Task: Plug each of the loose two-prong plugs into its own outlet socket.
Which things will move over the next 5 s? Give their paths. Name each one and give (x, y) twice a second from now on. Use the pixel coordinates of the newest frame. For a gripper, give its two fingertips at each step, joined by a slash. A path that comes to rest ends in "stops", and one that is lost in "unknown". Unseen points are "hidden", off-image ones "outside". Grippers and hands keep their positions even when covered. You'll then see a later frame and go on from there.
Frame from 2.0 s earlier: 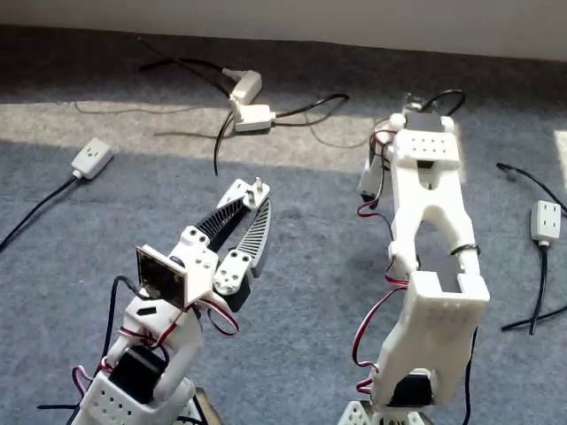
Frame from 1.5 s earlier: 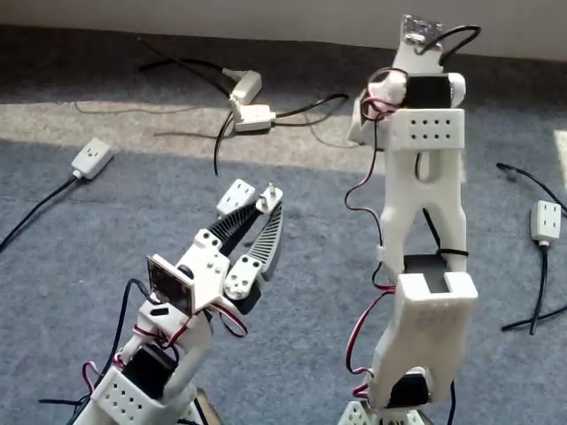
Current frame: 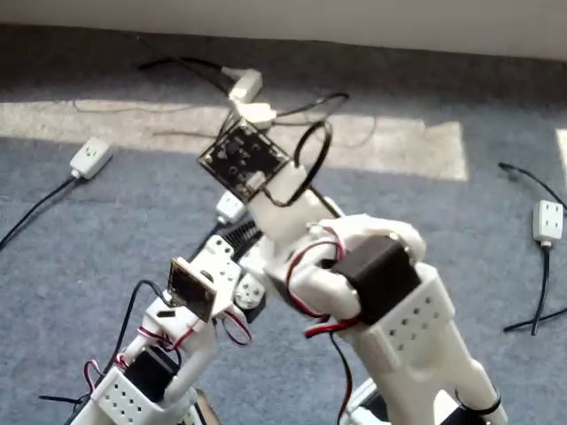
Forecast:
white two-prong plug with black cord: hidden hidden (276, 212) (276, 211) (276, 211) (274, 213) (272, 215) (281, 219) (281, 211) (247, 197) (241, 179)
left gripper: (268, 213)/(287, 218) (268, 208)/(285, 213) (269, 206)/(285, 211) (270, 205)/(286, 211) (270, 205)/(286, 211) (270, 205)/(285, 211) (269, 205)/(284, 212) (278, 212)/(291, 218) (274, 208)/(288, 214) (240, 196)/(255, 200) (233, 177)/(247, 182)
right gripper: (257, 221)/(275, 212) (263, 214)/(280, 207) (289, 185)/(301, 185) (308, 164)/(318, 167) (308, 162)/(317, 165) (295, 169)/(304, 172) (282, 177)/(291, 179) (294, 179)/(303, 181) (312, 154)/(322, 157) (432, 177)/(444, 177) (432, 239)/(444, 240)

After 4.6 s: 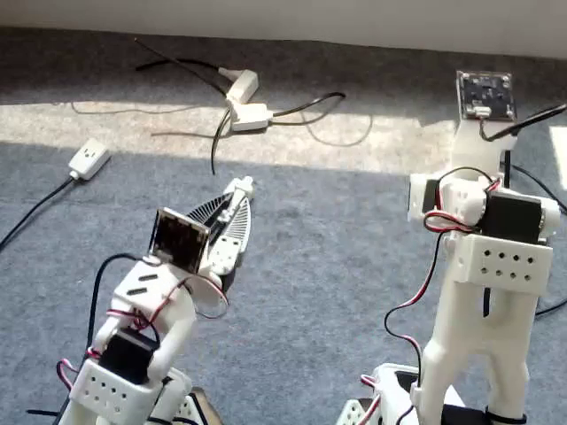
white two-prong plug with black cord: (239, 194) (242, 175) hidden hidden hidden hidden (217, 155) (225, 165) (238, 178) stops
left gripper: (232, 193)/(247, 197) (233, 174)/(247, 178) (232, 173)/(243, 180) (230, 173)/(238, 182) (229, 173)/(234, 184) (222, 164)/(229, 174) (215, 155)/(224, 164) (219, 162)/(230, 170) (231, 175)/(242, 183) stops
right gripper: (461, 184)/(473, 184) (425, 252)/(437, 254) (421, 263)/(432, 265) (416, 274)/(427, 277) (411, 285)/(423, 288) stops

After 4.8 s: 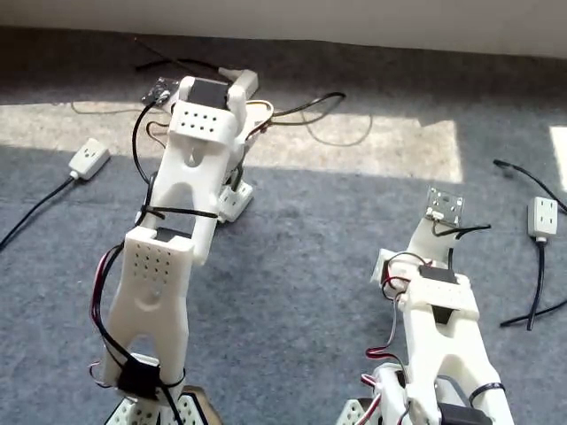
white two-prong plug with black cord: (233, 179) (240, 181) (241, 182) (243, 186) (243, 186) (243, 185) (243, 184) (255, 204) (261, 218) (270, 171) (280, 109)
white outlet socket with black cord: (234, 202) (235, 202) (235, 202) (236, 204) (235, 202) (234, 199) (233, 197) (238, 203) (242, 205) (249, 164) (257, 112)
left gripper: (227, 176)/(237, 184) (233, 178)/(243, 187) (234, 179)/(245, 188) (236, 182)/(246, 190) (231, 183)/(259, 174) (211, 156)/(251, 143) (179, 99)/(237, 85) (206, 165)/(233, 189) (231, 194)/(241, 232) (239, 158)/(252, 185) (243, 110)/(264, 123)

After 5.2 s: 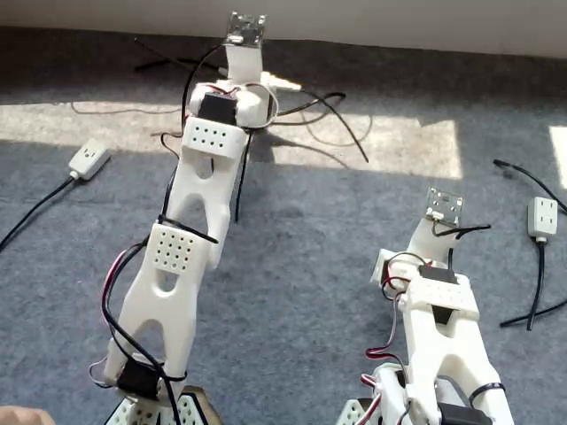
white two-prong plug with black cord: (283, 84) (297, 85) (311, 85) stops
white outlet socket with black cord: (260, 91) (275, 89) (290, 87) stops
white outlet socket with black cord: (89, 159) (89, 159) (89, 159) (91, 160) (93, 161) (109, 164) (185, 175) (239, 193) (257, 218) (276, 243) (283, 254)
left gripper: (245, 91)/(268, 97) (208, 75)/(245, 69) (171, 58)/(221, 41) (139, 85)/(180, 79) (109, 123)/(135, 133) (99, 156)/(114, 179) (175, 170)/(186, 195) (228, 188)/(239, 213) (250, 211)/(261, 235) (272, 233)/(284, 257) (283, 241)/(295, 259)

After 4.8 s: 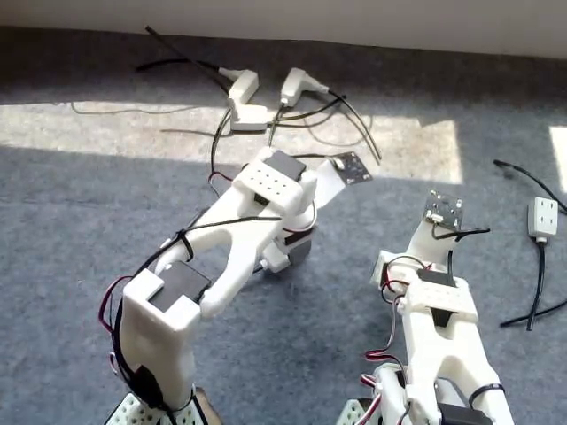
white outlet socket with black cord: (283, 253) (283, 254) (284, 255) (306, 274) (295, 266) (271, 242) (246, 217) (238, 212) (237, 211) (241, 204) (248, 195)
left gripper: (281, 243)/(293, 266) (285, 240)/(294, 253) (278, 243)/(284, 255) (303, 266)/(311, 288) (290, 257)/(300, 281) (269, 234)/(279, 258) (249, 210)/(258, 235) (240, 200)/(256, 220) (224, 195)/(231, 208) (227, 189)/(233, 204) (236, 183)/(243, 201)

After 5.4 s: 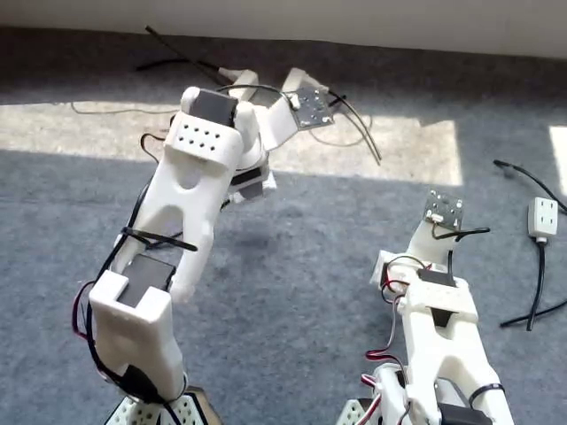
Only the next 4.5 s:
white outlet socket with black cord: (252, 188) (275, 204) (283, 210) stops
white outlet socket with black cord: (543, 219) (543, 219) (543, 219) (543, 219) (543, 219) (543, 219) (541, 219) (538, 219) (537, 219) (531, 219)
left gripper: (243, 179)/(252, 199) (235, 193)/(243, 207) (184, 194)/(208, 205) (189, 212)/(226, 220) (222, 223)/(251, 232) (238, 219)/(250, 230) stops
right gripper: (410, 287)/(422, 290) (410, 287)/(422, 290) (422, 277)/(434, 281) outside outside outside outside outside outside outside

